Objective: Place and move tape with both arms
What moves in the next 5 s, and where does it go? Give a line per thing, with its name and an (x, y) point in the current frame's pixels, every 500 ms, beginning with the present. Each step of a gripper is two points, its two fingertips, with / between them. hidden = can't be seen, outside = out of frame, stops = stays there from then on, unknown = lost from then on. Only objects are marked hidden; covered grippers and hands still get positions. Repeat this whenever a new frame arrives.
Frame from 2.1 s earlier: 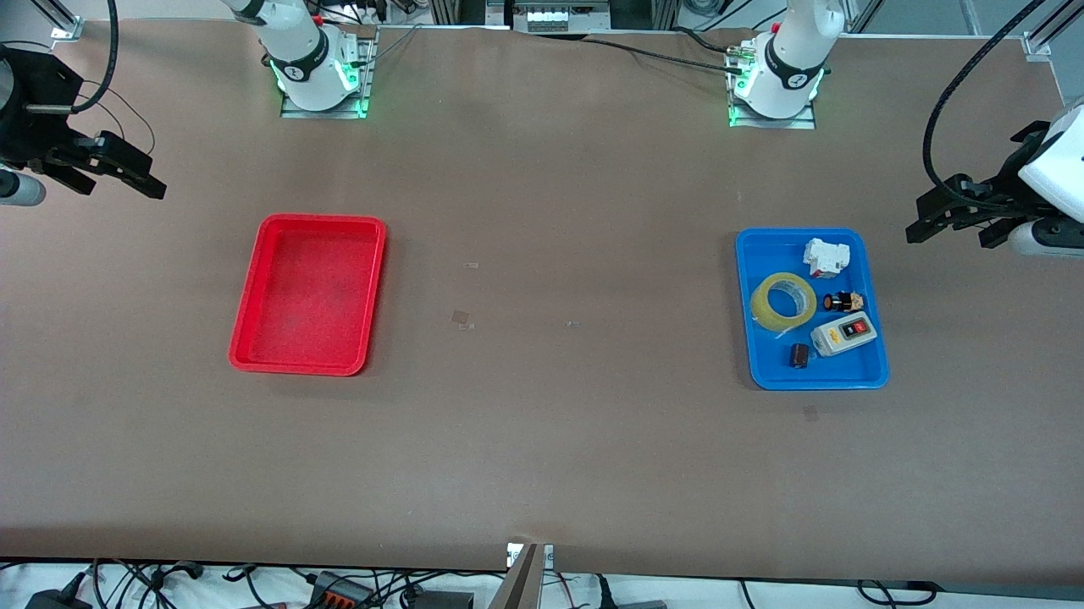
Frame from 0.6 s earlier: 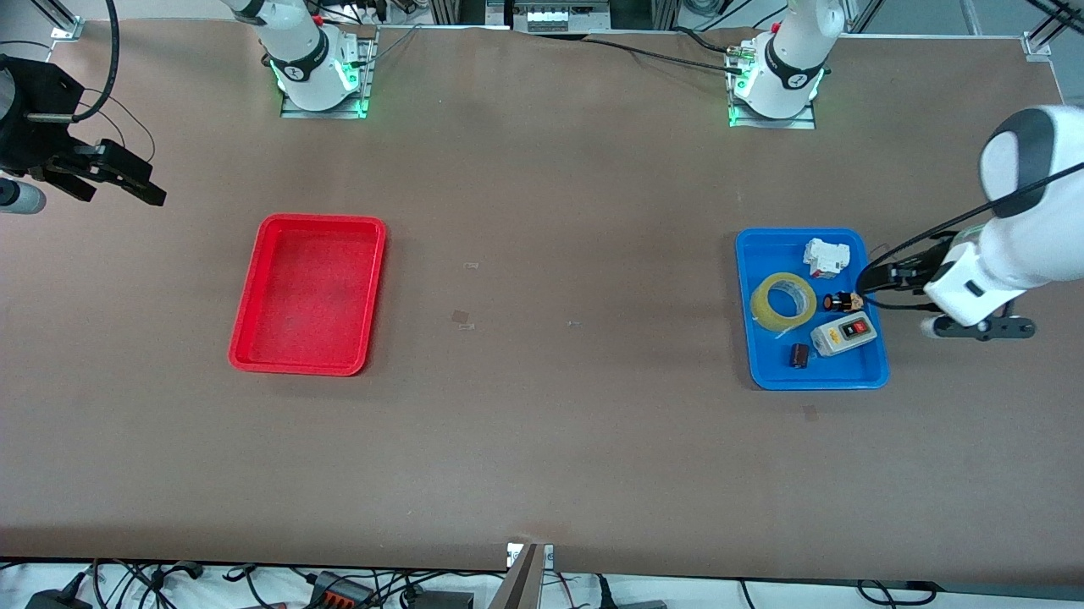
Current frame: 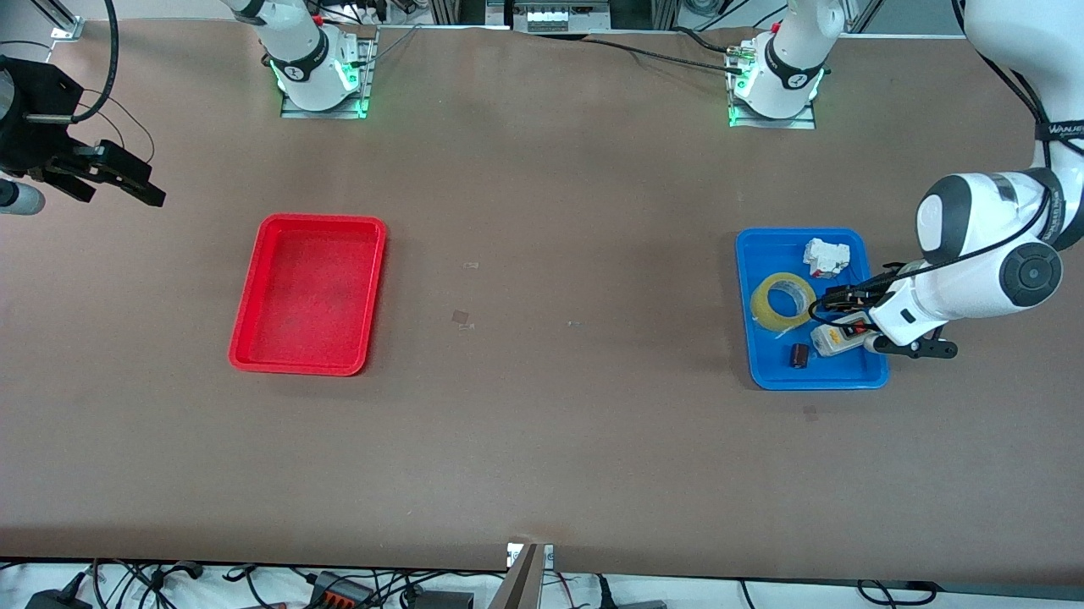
yellow tape roll: (783, 303) (783, 303) (783, 303) (783, 303) (783, 303) (783, 303) (784, 295) (668, 270) (567, 262) (513, 271) (499, 290)
robot's left gripper: (828, 300)/(876, 304) (815, 307)/(860, 311) (795, 304)/(839, 307) (788, 295)/(831, 298) (785, 299)/(823, 301) (799, 302)/(810, 303) (813, 297)/(826, 297) (686, 265)/(698, 263) (565, 250)/(576, 247) (518, 263)/(529, 260) (505, 280)/(527, 271)

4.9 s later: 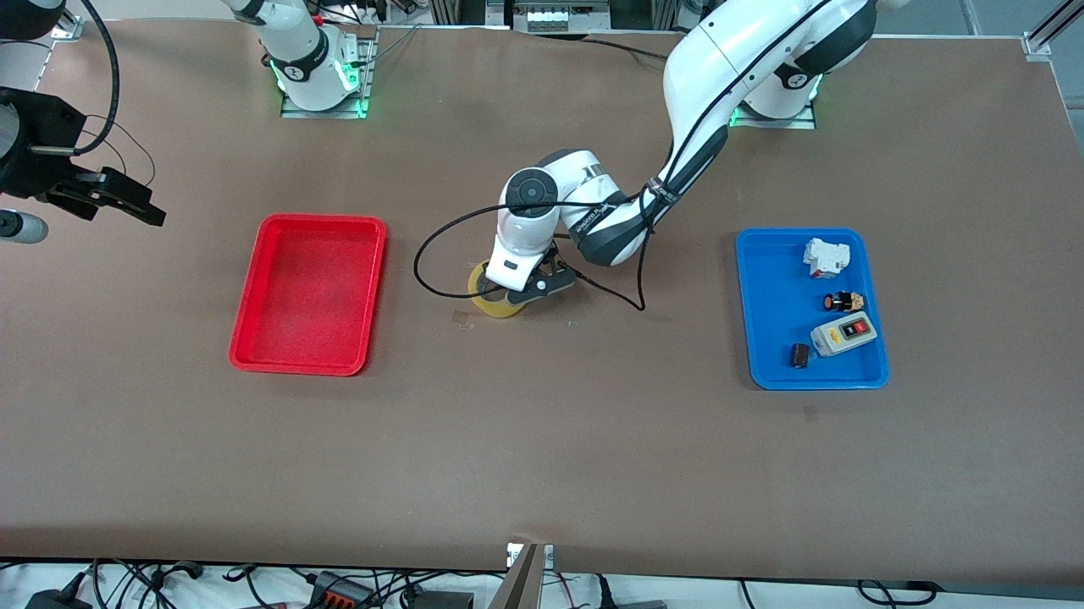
yellow tape roll: (498, 289) (501, 291) (501, 291) (501, 291) (501, 291) (501, 291) (501, 291) (487, 291) (409, 288) (330, 286) (320, 288)
robot's left gripper: (508, 277)/(524, 271) (497, 288)/(537, 272) (573, 295)/(618, 269) (732, 312)/(787, 287) (887, 284)/(951, 268) (959, 201)/(1031, 197) (939, 176)/(1012, 178) (935, 196)/(1006, 197) (925, 223)/(994, 224) (927, 223)/(997, 224) (926, 212)/(998, 215)
robot's right gripper: (86, 210)/(151, 218) (95, 211)/(161, 217) (220, 234)/(283, 233) (384, 264)/(438, 265) (443, 272)/(490, 272) (451, 284)/(496, 284) (456, 291)/(499, 290) (470, 293)/(485, 293) (412, 294)/(422, 294) (300, 290)/(309, 289) (291, 288)/(300, 287)

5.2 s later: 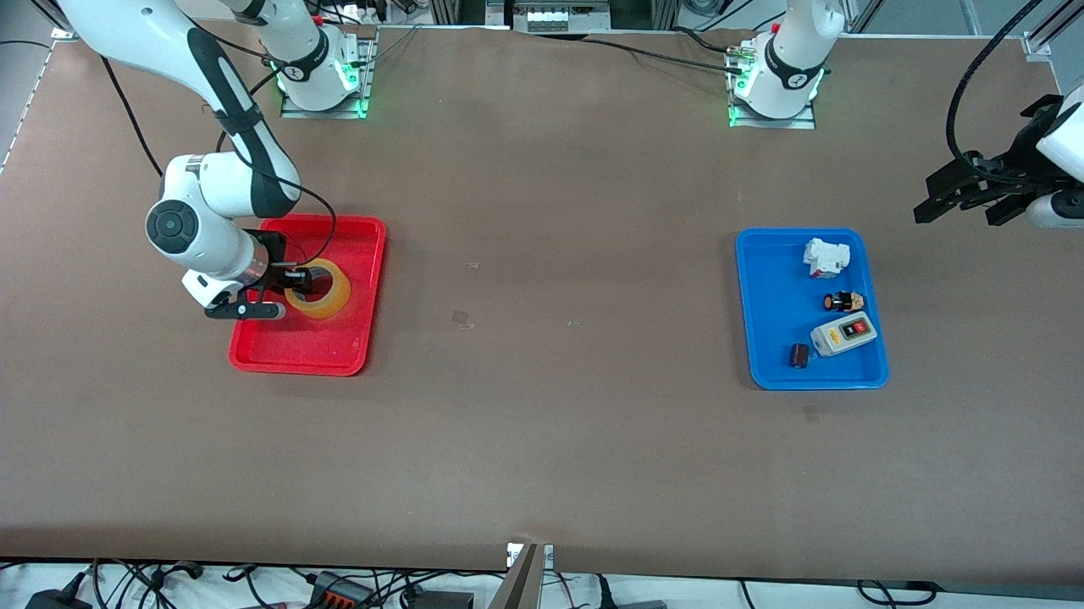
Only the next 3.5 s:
robot's left gripper: (926, 213)/(997, 215) (924, 214)/(995, 217) (924, 215)/(995, 217) (928, 207)/(1001, 210) (923, 192)/(996, 196) stops
robot's right gripper: (285, 289)/(301, 289) (234, 303)/(282, 303) (143, 290)/(204, 291) (79, 221)/(149, 226) (50, 187)/(122, 194) (48, 183)/(119, 191) (56, 175)/(127, 182) unknown

